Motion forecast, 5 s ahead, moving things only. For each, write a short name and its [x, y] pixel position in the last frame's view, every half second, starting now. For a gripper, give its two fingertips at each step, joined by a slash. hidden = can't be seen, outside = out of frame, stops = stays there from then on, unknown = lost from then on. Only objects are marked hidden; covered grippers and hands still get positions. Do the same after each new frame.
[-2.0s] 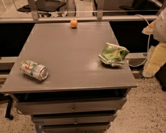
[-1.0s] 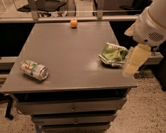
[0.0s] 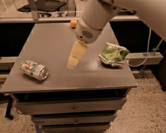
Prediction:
white and green 7up can: [34, 70] [34, 70] [34, 70] [34, 70] [34, 70] [34, 70] [34, 70] [34, 70] [35, 68] [36, 64] [36, 53]
robot gripper with yellow fingers: [70, 67]/[78, 32] [57, 68]/[67, 36] [44, 69]/[57, 39] [33, 72]/[50, 44] [23, 75]/[48, 50] [18, 77]/[44, 51] [16, 79]/[43, 53] [20, 80]/[43, 56] [26, 76]/[42, 58] [30, 70]/[40, 57] [29, 59]/[38, 47]

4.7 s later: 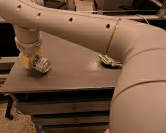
white and green 7up can: [36, 62] [36, 49] [38, 42] [39, 38] [42, 38] [44, 41] [45, 45] [45, 48] [44, 50] [43, 51] [42, 53]
robot gripper with yellow fingers: [29, 68]/[39, 55] [28, 54]/[37, 43] [29, 46]/[36, 34] [30, 40]/[37, 28] [33, 39]/[40, 27] [35, 42]/[44, 30] [37, 46]/[45, 35] [37, 49]/[45, 38] [36, 51]/[45, 40] [34, 52]/[44, 41] [34, 55]/[43, 43]

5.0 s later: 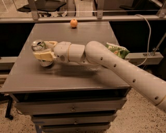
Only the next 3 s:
robot gripper with yellow fingers: [34, 55]/[43, 43] [35, 57]/[45, 45] [35, 65]/[49, 44] [43, 65]/[57, 39] [57, 62]/[68, 35] [74, 58]/[81, 31] [92, 54]/[93, 27]

